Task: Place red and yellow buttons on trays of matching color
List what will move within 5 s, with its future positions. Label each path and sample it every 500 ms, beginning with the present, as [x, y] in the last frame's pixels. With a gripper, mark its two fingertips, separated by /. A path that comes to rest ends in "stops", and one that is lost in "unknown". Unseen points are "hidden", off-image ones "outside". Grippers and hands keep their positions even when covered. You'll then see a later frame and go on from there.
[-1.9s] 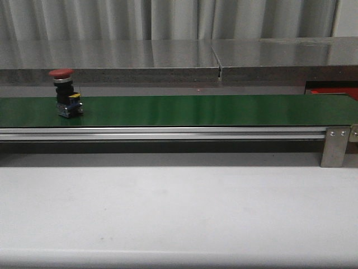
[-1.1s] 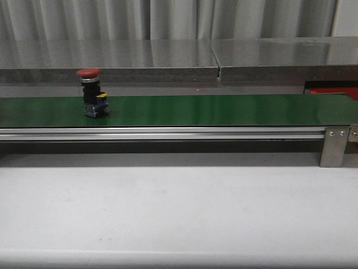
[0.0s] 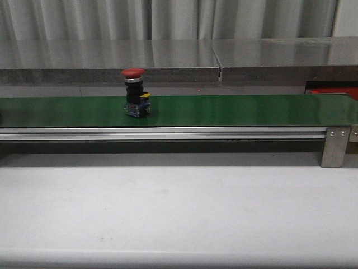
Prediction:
red push button: [136, 92] [154, 92] [173, 92] [192, 92] [210, 92] [229, 92] [249, 92] [268, 91] [288, 91] [317, 61] [346, 59]
yellow push button: hidden [4, 94] [18, 93] [36, 93] [53, 93] [71, 92] [90, 92] [108, 92] [128, 92] [146, 92] [165, 92]
robot's right gripper: outside outside outside outside outside outside outside [336, 49]/outside [280, 77]/[312, 78] [289, 66]/[305, 67] [354, 38]/outside

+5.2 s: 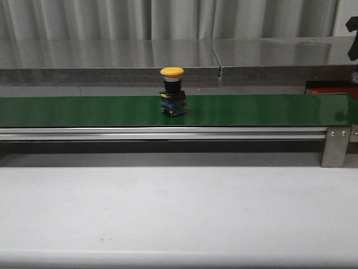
red push button: [356, 72] [354, 92] stops
yellow push button: [173, 92] [191, 91] [209, 91] [227, 91] [244, 91] [264, 91] [284, 91] [302, 90] [345, 83] hidden hidden
robot's right gripper: outside [350, 91]/outside [338, 85]/outside [349, 7]/outside outside [338, 42]/outside [301, 63]/[333, 63] [292, 89]/[317, 88] [325, 81]/[343, 81] outside outside

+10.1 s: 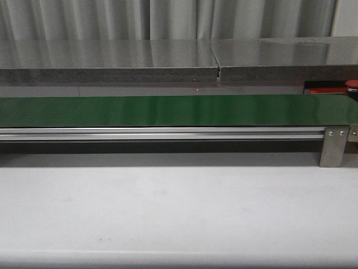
yellow push button: hidden hidden hidden hidden hidden hidden hidden hidden hidden [13, 92] [29, 92]

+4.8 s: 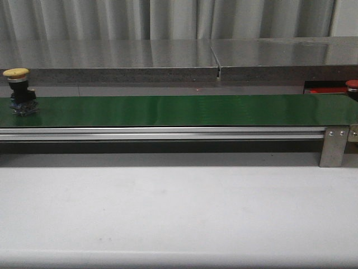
yellow push button: [21, 92] [40, 92] [58, 92] [77, 92] [96, 92] [115, 92] [133, 92] [151, 91] [169, 91] [187, 91] [206, 91]
red push button: hidden hidden hidden hidden hidden hidden hidden hidden [6, 94] [19, 94] [37, 94]

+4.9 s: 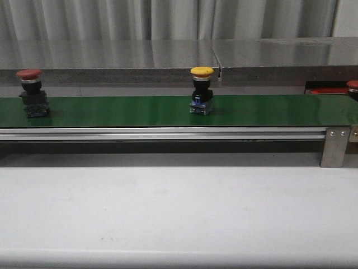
yellow push button: [202, 91] [221, 91] [241, 91] [260, 91] hidden hidden hidden hidden hidden hidden hidden
red push button: [34, 94] [53, 93] [72, 93] [91, 92] [109, 92] [126, 92] [145, 92] [165, 92] [184, 92] [203, 92] [218, 92]
robot's right gripper: outside outside [279, 61]/[312, 65] [253, 79]/[281, 81] [276, 69]/[291, 70] outside outside outside outside [324, 39]/outside [238, 72]/[268, 73]

